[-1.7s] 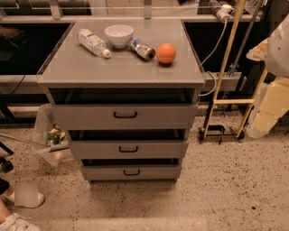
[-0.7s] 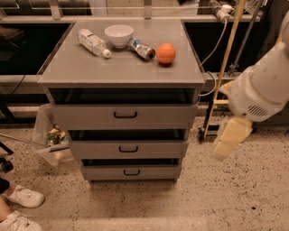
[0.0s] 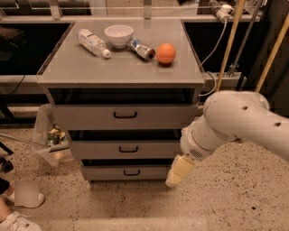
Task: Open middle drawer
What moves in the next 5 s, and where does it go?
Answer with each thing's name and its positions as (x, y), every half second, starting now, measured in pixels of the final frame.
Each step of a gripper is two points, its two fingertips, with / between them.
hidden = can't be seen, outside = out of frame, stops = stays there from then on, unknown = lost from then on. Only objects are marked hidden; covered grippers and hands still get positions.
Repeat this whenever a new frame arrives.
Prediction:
robot gripper: (170, 185)/(182, 131) (155, 180)/(170, 133) (149, 179)/(166, 133) (150, 177)/(166, 132) (151, 172)/(166, 127) (151, 170)/(166, 127) (150, 171)/(164, 130) (150, 167)/(164, 131) (150, 167)/(164, 132) (149, 171)/(162, 136) (148, 172)/(162, 137)

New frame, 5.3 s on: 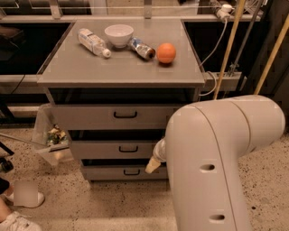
robot gripper: (148, 171)/(162, 136) (146, 170)/(158, 134) (146, 170)/(158, 135) (146, 168)/(158, 136) (147, 161)/(157, 136) (149, 154)/(156, 139) (150, 155)/(157, 140) (151, 155)/(157, 142) (150, 154)/(155, 144) (150, 155)/(155, 144) (151, 157)/(155, 146)

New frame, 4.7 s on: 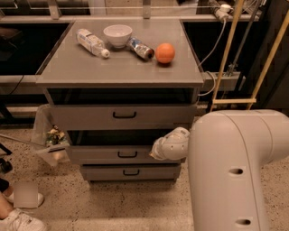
gray drawer with black handle: (127, 148) (128, 149) (128, 150) (128, 151) (128, 152) (128, 152) stops
robot gripper: (149, 155)/(155, 145) (151, 157)/(156, 147) (152, 159)/(156, 148) (153, 160)/(157, 149) (154, 161)/(158, 150) (154, 162)/(159, 152) (155, 163)/(159, 152) (155, 163)/(159, 153) (155, 164)/(159, 154) stops

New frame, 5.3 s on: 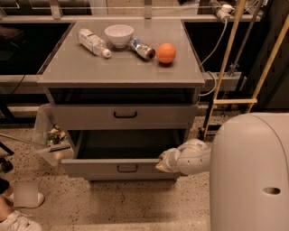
gray drawer with black handle: (127, 154) (127, 155) (127, 155) (127, 156) (127, 157) (127, 157) (127, 158) stops
robot gripper: (156, 167)/(159, 157) (157, 168)/(160, 158) (158, 168)/(161, 158) (158, 170)/(162, 160) (159, 171)/(162, 162) (159, 172)/(162, 162) (159, 174)/(162, 164) (159, 175)/(162, 165) (159, 176)/(162, 166) (160, 177)/(163, 167) (160, 179)/(163, 169)

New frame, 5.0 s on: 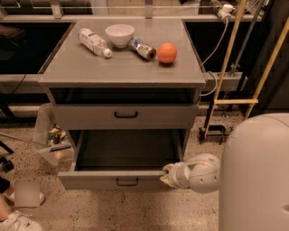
gray drawer with black handle: (127, 160) (126, 163) (126, 164) (126, 164) (126, 165) (126, 166) (126, 166) stops
robot gripper: (160, 179)/(163, 169) (160, 184)/(163, 174) (160, 185)/(163, 175) (160, 186)/(164, 176) (161, 187)/(164, 177) (161, 189)/(165, 179) (161, 190)/(165, 180) (161, 192)/(165, 182) (161, 193)/(166, 183) stops

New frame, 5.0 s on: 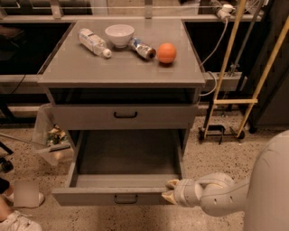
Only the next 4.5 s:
robot gripper: (162, 195)/(166, 185) (163, 197)/(167, 186) (163, 198)/(167, 187) (163, 198)/(167, 187) (163, 199)/(167, 188) (163, 199)/(167, 187) (162, 203)/(174, 183) (159, 213)/(180, 176) (163, 214)/(189, 173) (184, 210)/(215, 173)

